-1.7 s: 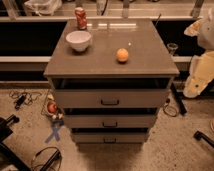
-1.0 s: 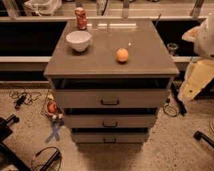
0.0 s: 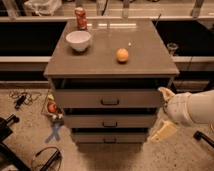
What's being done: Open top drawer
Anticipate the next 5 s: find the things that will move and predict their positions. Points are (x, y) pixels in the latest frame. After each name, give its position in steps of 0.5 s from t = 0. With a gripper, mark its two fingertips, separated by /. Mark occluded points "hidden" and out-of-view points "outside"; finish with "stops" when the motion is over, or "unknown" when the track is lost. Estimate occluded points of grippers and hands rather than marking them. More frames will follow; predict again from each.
white gripper with yellow fingers: (159, 89)/(152, 140) (159, 85)/(149, 136) (151, 86)/(141, 133) (141, 87)/(133, 129) (137, 84)/(130, 122) (137, 85)/(129, 119) (137, 85)/(129, 113) (137, 86)/(129, 105) (137, 87)/(130, 102) stops

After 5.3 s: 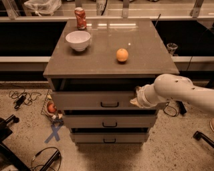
grey top drawer: (110, 96) (110, 98) (110, 98) (110, 98) (110, 98) (110, 99) (110, 101) (110, 103) (111, 106) (111, 108) (111, 108)
white gripper with yellow fingers: (137, 88)/(130, 102) (135, 90)/(130, 103) (135, 90)/(130, 103) (136, 89)/(129, 109) (138, 85)/(130, 122) (136, 90)/(130, 117) (135, 97)/(132, 111) (136, 101)/(134, 113) (137, 105)/(136, 115) (138, 110)/(138, 118) (142, 119)/(141, 126)

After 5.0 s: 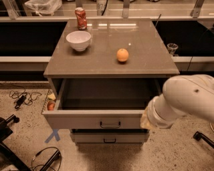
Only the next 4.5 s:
grey top drawer: (111, 108) (111, 108) (111, 108) (111, 108) (111, 108) (111, 110) (111, 111) (111, 118) (111, 122) (111, 124)
white gripper with yellow fingers: (142, 119)/(141, 126) (143, 118)/(142, 126) (144, 107)/(144, 113) (143, 97)/(143, 102) (137, 97)/(137, 102) (136, 103)/(136, 108) (135, 108)/(135, 113) (134, 114)/(134, 119) (129, 125)/(130, 131) (130, 125)/(130, 130)

